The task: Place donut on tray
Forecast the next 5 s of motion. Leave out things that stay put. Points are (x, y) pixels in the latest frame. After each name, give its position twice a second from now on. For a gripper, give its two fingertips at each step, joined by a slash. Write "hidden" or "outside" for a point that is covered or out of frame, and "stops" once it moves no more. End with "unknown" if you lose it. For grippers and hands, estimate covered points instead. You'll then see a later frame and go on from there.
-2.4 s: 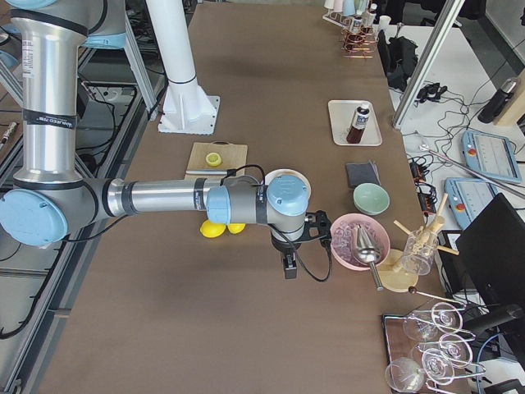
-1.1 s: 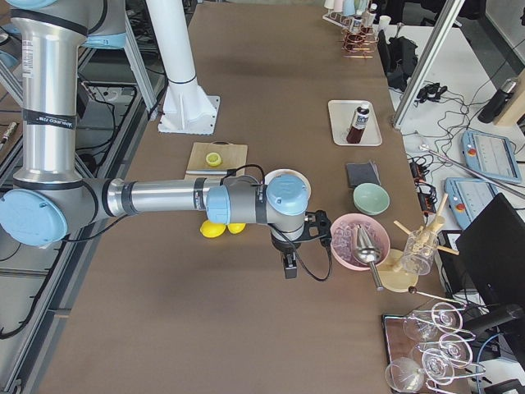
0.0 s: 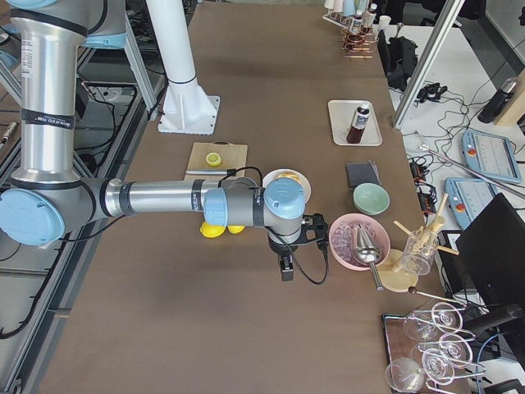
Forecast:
white round plate: (287, 190) (287, 190) (287, 190) (287, 190) (287, 190) (287, 190) (287, 190) (288, 187) (292, 172) (295, 139) (298, 110)
yellow glazed donut: (288, 184) hidden hidden hidden hidden hidden hidden hidden hidden hidden (300, 107)
robot's left gripper: outside outside outside outside outside outside outside outside outside outside (294, 1)/(292, 7)
robot's right gripper: (281, 245)/(286, 274) (280, 246)/(283, 275) (288, 232)/(291, 259) (291, 210)/(293, 234) (289, 202)/(290, 223) (289, 202)/(288, 220) (287, 203)/(287, 217) (287, 209)/(287, 210) (295, 180)/(295, 181) (294, 139)/(294, 140) (291, 117)/(290, 118)

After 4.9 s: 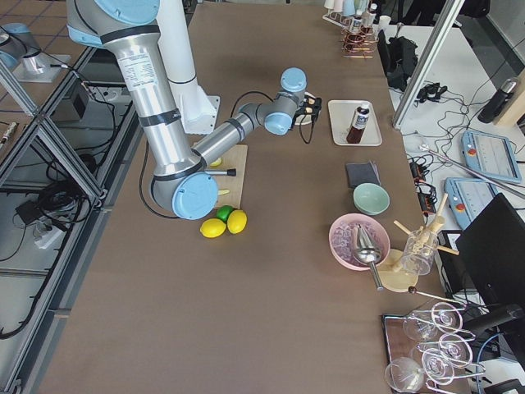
white round plate: (299, 111) (297, 105) (296, 99) (295, 95) (294, 93) (293, 92) (292, 90) (291, 89) (292, 89) (303, 92) (324, 98)
yellow glazed donut: (300, 108) (299, 102) (297, 96) (296, 91) (294, 90) (293, 89) (293, 87) (292, 86) (293, 85) (304, 88) (326, 95)
robot's left gripper: outside/(291, 4) (291, 22)/(291, 27) (283, 46)/(287, 51) (281, 66)/(285, 72) (283, 70)/(287, 76) (283, 71)/(287, 77) (281, 74)/(285, 78) (282, 76)/(283, 78) (282, 77)/(282, 77) (286, 78)/(287, 78) (311, 84)/(311, 84)
robot's right gripper: (291, 120)/(291, 121) (288, 110)/(287, 110) (287, 108)/(287, 109) (287, 108)/(286, 109) (286, 108)/(285, 109) (284, 105)/(284, 106) (284, 103)/(283, 104) (283, 102)/(283, 102) (283, 100)/(283, 101) (286, 96)/(283, 108) (290, 107)/(285, 126)

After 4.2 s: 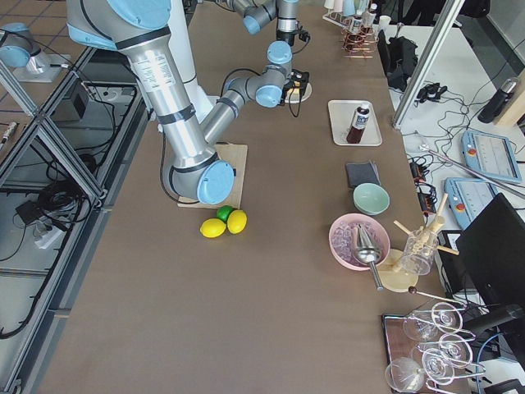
white round plate: (292, 89) (314, 95) (335, 101) (347, 106) (355, 110) stops
yellow glazed donut: (293, 85) (315, 92) (337, 98) (347, 103) (354, 106) stops
robot's left gripper: (282, 77)/(283, 77) (298, 81)/(298, 81) (323, 89)/(323, 89) (338, 98)/(338, 98) (341, 101)/(342, 101) (337, 97)/(345, 101) (324, 73)/(331, 77) (314, 35)/(315, 41) (310, 6)/(306, 13) outside outside
robot's right gripper: (284, 97)/(282, 104) (289, 98)/(284, 116) (288, 120)/(283, 139) (286, 145)/(283, 165) (286, 152)/(284, 172) (287, 154)/(285, 175) (292, 170)/(292, 192) (301, 207)/(304, 232) (304, 241)/(309, 269) (308, 252)/(314, 281) (309, 254)/(316, 283)

